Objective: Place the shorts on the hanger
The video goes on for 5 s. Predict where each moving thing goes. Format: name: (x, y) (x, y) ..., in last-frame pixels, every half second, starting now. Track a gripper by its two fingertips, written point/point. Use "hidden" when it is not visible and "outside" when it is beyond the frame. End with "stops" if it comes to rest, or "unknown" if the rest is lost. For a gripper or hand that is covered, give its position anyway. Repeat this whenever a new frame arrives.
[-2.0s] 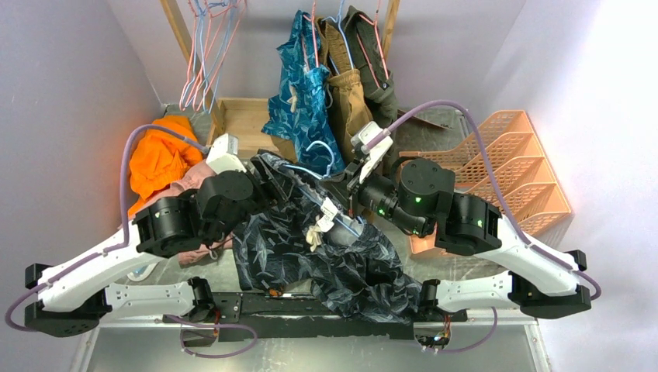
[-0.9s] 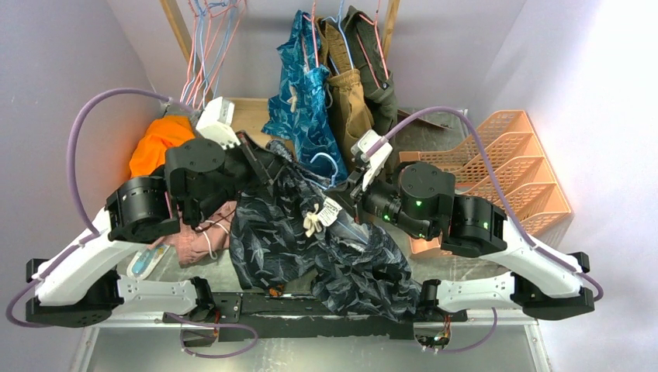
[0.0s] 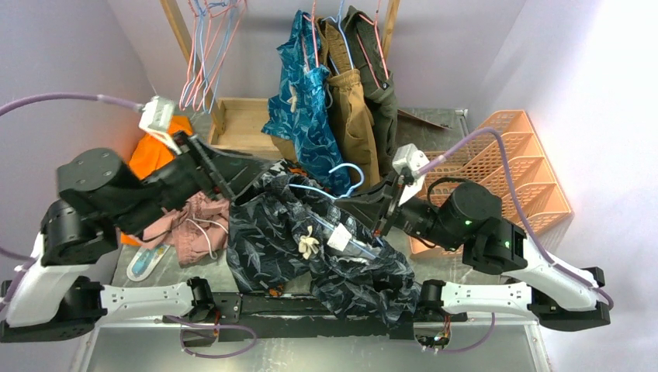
dark leaf-print shorts: (319, 248) (312, 212) (324, 234) (339, 260) (341, 271) (337, 273) (333, 276) (329, 277) (327, 271) (318, 252) (297, 212)
light blue wire hanger: (330, 209) (358, 187) (345, 193) (325, 217) (322, 229) (318, 232) (313, 234) (309, 236) (304, 225) (297, 193) (283, 133)
robot's left gripper: (253, 155)/(269, 161) (137, 123)/(139, 144) (160, 131)/(171, 153) (190, 139)/(203, 172) (299, 198)/(298, 242) (316, 217)/(313, 242) (313, 234)/(313, 234) (308, 231)/(308, 231) (303, 229)/(303, 230) (223, 170)/(235, 224) (167, 165)/(187, 212)
robot's right gripper: (336, 198)/(337, 198) (378, 176)/(379, 175) (364, 176)/(364, 176) (335, 207)/(335, 207) (327, 221)/(327, 221) (321, 229)/(321, 228) (322, 241)/(324, 223) (314, 242)/(317, 223) (303, 227)/(304, 225) (299, 177)/(299, 177) (277, 122)/(277, 122)

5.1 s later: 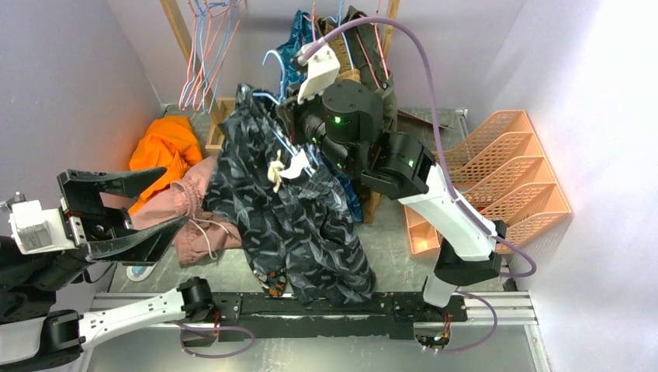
dark leaf-print shorts: (291, 200) (289, 134) (285, 134) (279, 114) (281, 112) (285, 108) (287, 101) (289, 98) (285, 99) (278, 101) (276, 106)
light blue wire hanger: (280, 116) (291, 56) (276, 49) (273, 30) (277, 27) (281, 23) (288, 18) (289, 19) (281, 26) (268, 36) (273, 52)
robot's left gripper: (167, 167)/(188, 212) (170, 177)/(190, 215) (188, 189)/(208, 221) (196, 191)/(218, 221) (228, 195)/(249, 223) (227, 197)/(249, 224) (232, 195)/(254, 221) (245, 194)/(267, 220) (248, 191)/(271, 216) (231, 153)/(267, 170) (230, 106)/(268, 119)
robot's right gripper: (280, 106)/(280, 105) (292, 48)/(293, 47) (270, 47)/(270, 47) (275, 20)/(275, 20) (277, 28)/(277, 28) (279, 25)/(280, 25) (292, 11)/(292, 11) (293, 14)/(293, 14) (287, 16)/(287, 16) (271, 29)/(271, 29) (274, 40)/(274, 40)

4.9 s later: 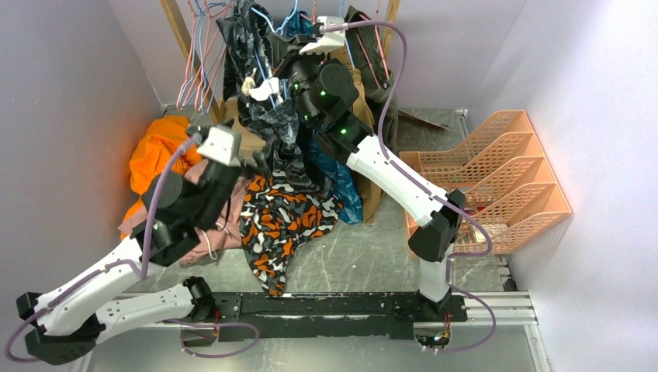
dark leaf-print shorts: (273, 101) (283, 118) (288, 123) (285, 123) (281, 127) (283, 120) (280, 119) (277, 117) (275, 106) (280, 107) (274, 110)
light blue wire hanger: (267, 44) (287, 69) (290, 72) (288, 75) (283, 78) (282, 72) (275, 66) (268, 58) (270, 34) (269, 17) (256, 16)
robot's left gripper: (234, 118)/(274, 134) (245, 91)/(275, 95) (274, 120)/(293, 134) (292, 121)/(306, 135) (302, 121)/(309, 128) (304, 120)/(304, 121) (296, 114)/(296, 114) (287, 102)/(287, 102) (279, 76)/(279, 76) (277, 56)/(278, 56) (262, 51)/(263, 51)
robot's right gripper: (273, 33)/(273, 33) (291, 59)/(291, 59) (294, 64)/(295, 64) (293, 66)/(293, 66) (285, 73)/(285, 73) (285, 71)/(285, 71) (268, 74)/(284, 74) (288, 75)/(323, 76) (348, 124)/(379, 121) (364, 164)/(392, 157) (373, 169)/(401, 162)

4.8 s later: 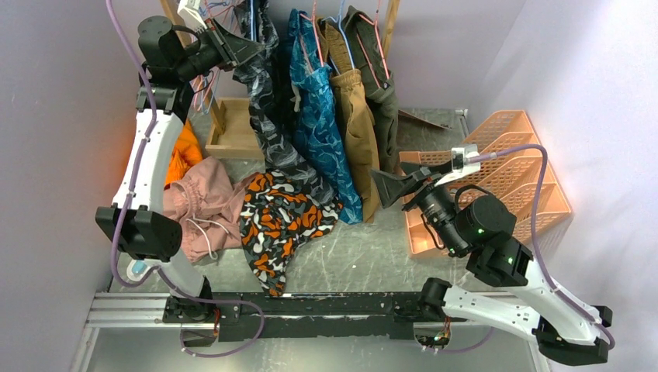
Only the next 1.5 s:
light blue wire hanger: (254, 12) (260, 24) (270, 34) (270, 34)
robot's left gripper: (263, 48)/(263, 47) (268, 59)/(268, 59) (252, 63)/(265, 61) (214, 151)/(239, 151)

